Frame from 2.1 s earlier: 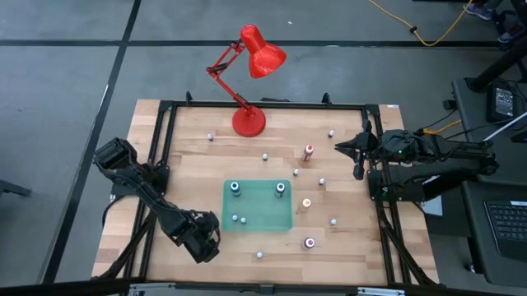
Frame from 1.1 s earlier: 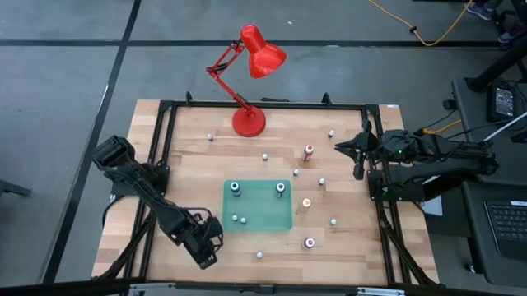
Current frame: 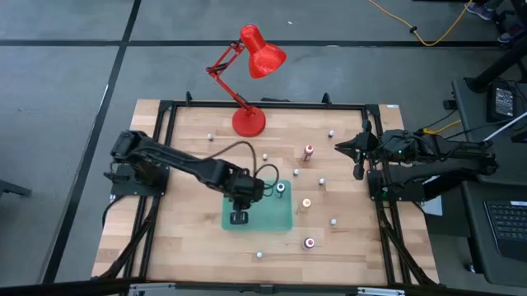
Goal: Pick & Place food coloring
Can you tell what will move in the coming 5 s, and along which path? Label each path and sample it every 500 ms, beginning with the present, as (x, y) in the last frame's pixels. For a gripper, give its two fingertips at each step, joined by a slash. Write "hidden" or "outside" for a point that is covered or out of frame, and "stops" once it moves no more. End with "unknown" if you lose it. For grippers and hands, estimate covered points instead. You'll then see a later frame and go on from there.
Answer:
robot's left gripper: (249, 202)/(249, 205) (258, 219)/(257, 222) (256, 222)/(255, 226) (256, 211)/(255, 220) (245, 184)/(247, 193) (224, 157)/(230, 163) (199, 128)/(206, 134) (209, 128)/(213, 135) (208, 131)/(212, 136) (211, 136)/(215, 141) (212, 137)/(214, 140)

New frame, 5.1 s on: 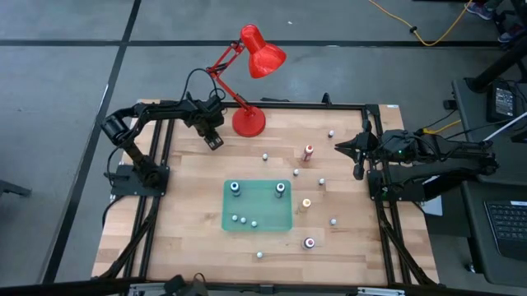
robot's left gripper: (212, 138)/(214, 140) (221, 135)/(223, 138) (240, 155)/(241, 158) (258, 196)/(259, 200) (266, 214)/(267, 218) (264, 218)/(264, 221) (265, 218)/(265, 221) (265, 215)/(265, 223) (263, 174)/(264, 184) (264, 146)/(266, 156) (273, 141)/(274, 149)

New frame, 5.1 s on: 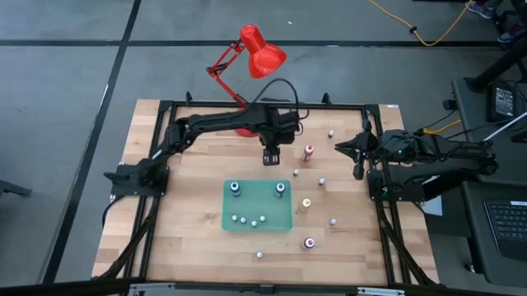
robot's left gripper: (274, 143)/(274, 152) (257, 150)/(257, 158) (265, 152)/(266, 162) (265, 151)/(266, 162) (266, 154)/(267, 161) (269, 156)/(269, 159) (264, 168)/(265, 172) (244, 195)/(245, 199) (238, 206)/(239, 209) stops

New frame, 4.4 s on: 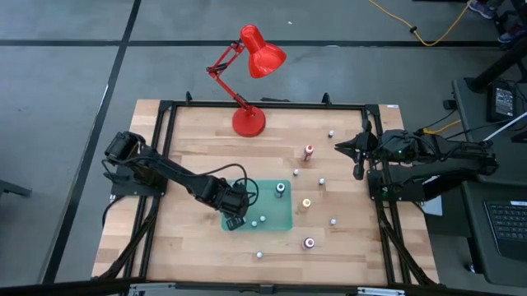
robot's left gripper: (236, 205)/(237, 209) (236, 205)/(237, 208) (236, 205)/(237, 209) (235, 204)/(238, 209) (236, 204)/(239, 211) (241, 207)/(244, 214) (250, 232)/(253, 240) (267, 254)/(268, 260) (264, 245)/(265, 254) (260, 244)/(262, 258) (259, 249)/(262, 261)

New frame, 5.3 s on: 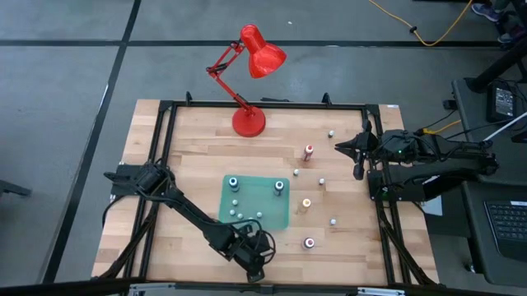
robot's left gripper: (262, 252)/(264, 261) (265, 260)/(266, 264) (267, 224)/(269, 228) (255, 201)/(257, 204) (243, 172)/(246, 174) (250, 195)/(252, 198) (244, 204)/(246, 207) (245, 203)/(247, 206) (245, 202)/(248, 206) (248, 198)/(251, 204) (268, 178)/(272, 186)

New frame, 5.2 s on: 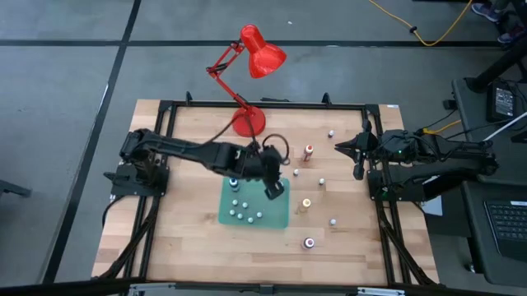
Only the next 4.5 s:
robot's left gripper: (276, 166)/(280, 173) (285, 160)/(287, 168) (289, 169)/(290, 178) (286, 161)/(287, 170) (293, 153)/(294, 162) (274, 138)/(275, 145) (211, 138)/(211, 142) (203, 155)/(203, 155) (210, 165)/(210, 165) (211, 167)/(211, 167)

